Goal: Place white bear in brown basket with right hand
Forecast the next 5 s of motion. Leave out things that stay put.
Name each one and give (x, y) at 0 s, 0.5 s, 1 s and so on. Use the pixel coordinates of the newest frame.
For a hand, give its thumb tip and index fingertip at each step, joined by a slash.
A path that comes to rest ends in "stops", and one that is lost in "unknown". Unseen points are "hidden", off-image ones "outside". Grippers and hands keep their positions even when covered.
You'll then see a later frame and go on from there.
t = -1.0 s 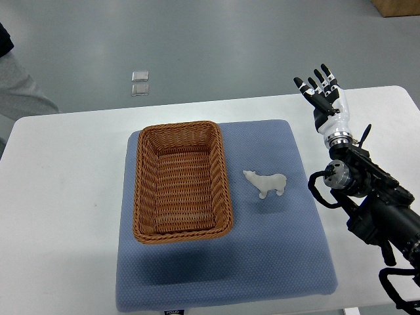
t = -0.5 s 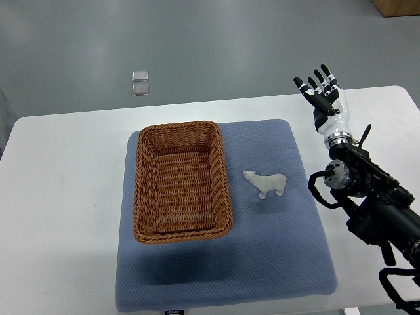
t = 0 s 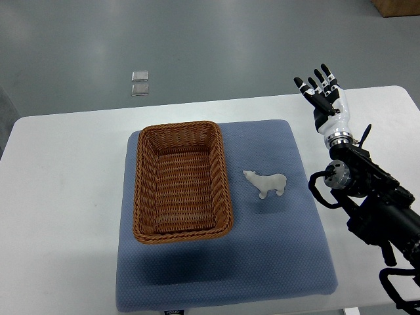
right robot hand: (295, 79)/(323, 65) (297, 78)/(325, 64) (298, 76)/(325, 62) (291, 79)/(314, 56) (259, 108)/(258, 59) (269, 140)/(249, 100) (279, 173)/(239, 141) (285, 191)/(241, 161) (285, 197)/(245, 167) (279, 196)/(250, 171) (275, 192)/(257, 174)

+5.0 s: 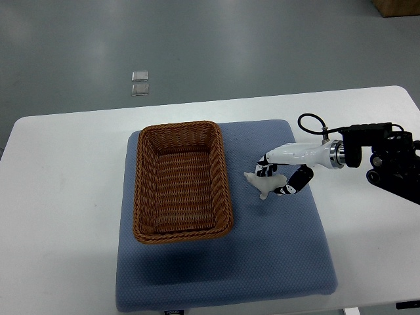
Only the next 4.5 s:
white toy bear: (266, 184) (267, 175) (244, 155) (192, 168) (176, 176) (179, 180) stops
right robot hand: (275, 192)/(257, 174) (276, 182)/(258, 165) (253, 162)/(235, 144) (203, 175)/(182, 159) (187, 182)/(167, 167) (192, 186)/(168, 171) (195, 178)/(164, 154) (203, 134)/(184, 94) (239, 82)/(247, 45) (283, 66)/(310, 48)

